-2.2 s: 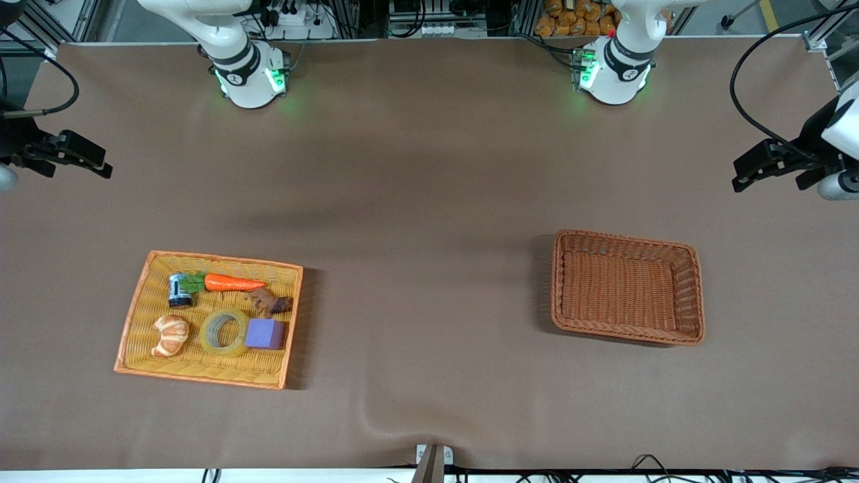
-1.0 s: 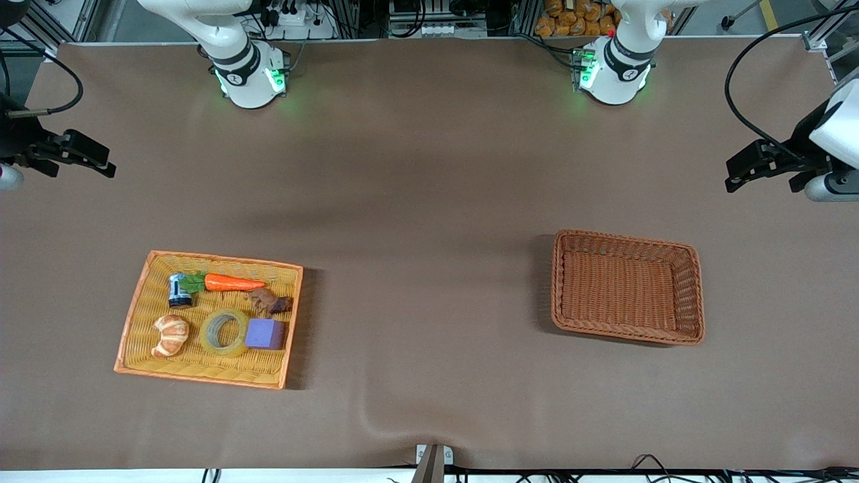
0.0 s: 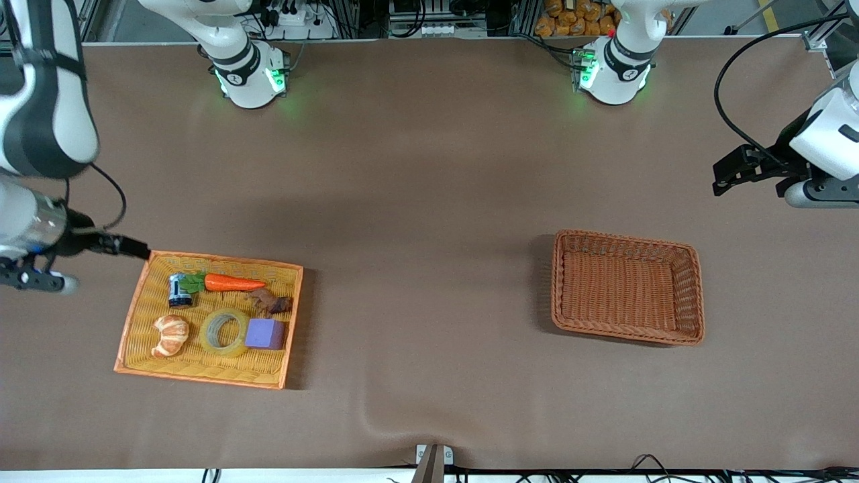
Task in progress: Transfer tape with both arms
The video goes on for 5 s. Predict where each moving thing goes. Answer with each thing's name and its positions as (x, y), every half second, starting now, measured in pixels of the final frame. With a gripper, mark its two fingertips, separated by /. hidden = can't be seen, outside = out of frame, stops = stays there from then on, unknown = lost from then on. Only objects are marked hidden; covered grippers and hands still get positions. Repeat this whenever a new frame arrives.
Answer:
yellow tape roll: (225, 333) (225, 333) (225, 333) (225, 333) (224, 331) (214, 324) (211, 315) (306, 293) (391, 274) (421, 275) (425, 279)
robot's left gripper: (718, 191)/(776, 192) (719, 191)/(777, 191) (722, 191)/(781, 191) (725, 189)/(785, 189) (727, 187)/(787, 187) (726, 186)/(785, 187) (726, 187)/(785, 187) (726, 186)/(785, 187) (709, 191)/(766, 193) (658, 236)/(710, 240) (588, 270)/(634, 278)
robot's right gripper: (103, 247)/(146, 253) (147, 301)/(181, 312) (183, 320)/(212, 334) (206, 315)/(234, 331) (217, 313)/(228, 319) (186, 320)/(193, 323) (178, 313)/(187, 315) (272, 297)/(281, 301) (374, 259)/(382, 264) (405, 259)/(413, 264) (378, 267)/(402, 288)

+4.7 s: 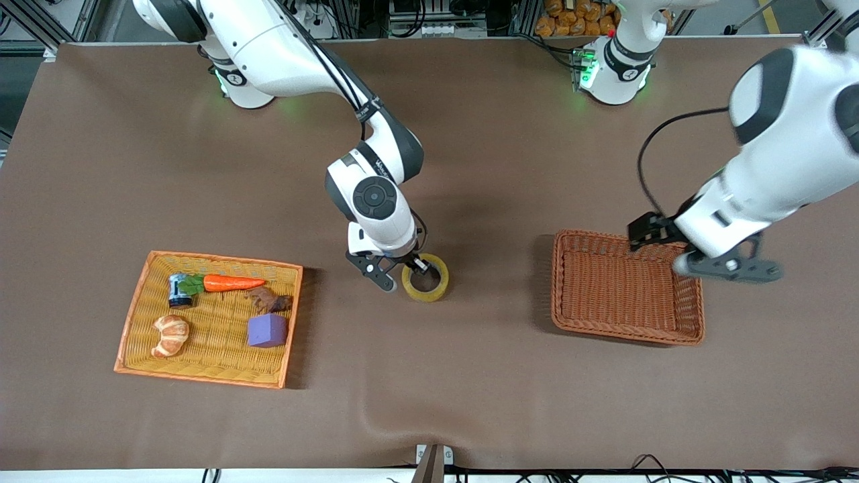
yellow tape roll: (425, 278) (424, 280) (424, 280) (424, 280) (423, 282) (431, 298) (546, 309) (628, 292) (637, 284) stops
robot's left gripper: (633, 248)/(683, 254) (563, 277)/(607, 285) (465, 287)/(505, 289) (421, 282)/(458, 281) (420, 281)/(446, 281) (441, 294)/(449, 294) (565, 311)/(574, 309) (653, 286)/(661, 283) (663, 285)/(683, 280) (747, 219)/(802, 206) (746, 179)/(806, 176)
robot's right gripper: (403, 259)/(414, 269) (346, 272)/(376, 295) (217, 287)/(257, 298) (144, 258)/(187, 259) (71, 200)/(122, 199) (60, 192)/(113, 192) (67, 189)/(120, 192) (68, 183)/(120, 185) (58, 179)/(111, 176) stops

